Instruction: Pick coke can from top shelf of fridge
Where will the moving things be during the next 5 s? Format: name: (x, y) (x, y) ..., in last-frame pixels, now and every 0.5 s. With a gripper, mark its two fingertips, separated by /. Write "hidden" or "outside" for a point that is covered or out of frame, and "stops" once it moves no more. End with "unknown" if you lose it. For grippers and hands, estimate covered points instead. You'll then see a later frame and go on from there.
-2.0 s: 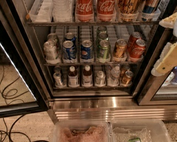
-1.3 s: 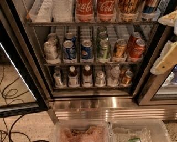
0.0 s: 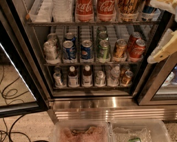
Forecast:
robot gripper: (149, 61)/(151, 2) (129, 61)/(133, 1) (123, 60)/(128, 0) (112, 58)/(129, 2) (108, 56)/(130, 2) (106, 52)/(131, 1) (103, 48)/(127, 0) (104, 47)/(126, 0) (105, 46)/(126, 0) (105, 43)/(124, 0) (102, 43)/(119, 0)

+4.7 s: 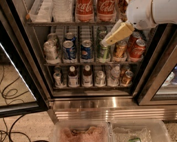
robot gripper: (102, 43)/(121, 0) (102, 43)/(118, 0) (102, 43)/(118, 0) (99, 41)/(115, 0) (96, 39)/(111, 0) (96, 37)/(113, 0) (97, 36)/(114, 0) (99, 34)/(116, 0) (100, 33)/(116, 0) (98, 32)/(113, 0) (97, 31)/(112, 0)

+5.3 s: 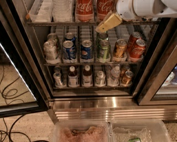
robot gripper: (97, 30)/(112, 0) (95, 26)/(111, 0) (94, 25)/(111, 0) (94, 24)/(111, 0) (94, 24)/(110, 0) (94, 24)/(110, 0) (94, 24)/(111, 0) (94, 24)/(111, 0) (93, 25)/(110, 0) (91, 26)/(109, 0) (91, 25)/(108, 0)

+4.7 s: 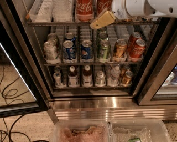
red Coca-Cola can: (105, 7) (105, 7) (105, 7) (105, 7) (105, 7) (105, 7) (105, 7) (105, 6) (105, 4) (105, 3) (105, 3)
robot gripper: (91, 26)/(108, 0) (91, 24)/(108, 0) (92, 21)/(108, 0) (93, 17)/(106, 0) (95, 13)/(103, 0) (95, 13)/(103, 0) (95, 12)/(103, 0) (95, 8)/(103, 0) (94, 5)/(102, 0) (95, 3)/(102, 0) (95, 1)/(103, 0)

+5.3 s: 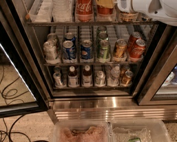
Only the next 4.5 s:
red Coca-Cola can: (105, 2) (106, 1) (109, 1) (112, 4) (112, 10) (112, 15) (107, 30) (103, 43) (96, 58) (90, 72)
robot gripper: (95, 0)/(103, 0) (98, 0)/(106, 0) (102, 0)/(109, 0) (104, 2)/(112, 1) (103, 8)/(111, 3) (102, 13)/(110, 5) (97, 30)/(105, 19) (92, 44)/(101, 32) (85, 59)/(94, 46) (78, 74)/(87, 60)

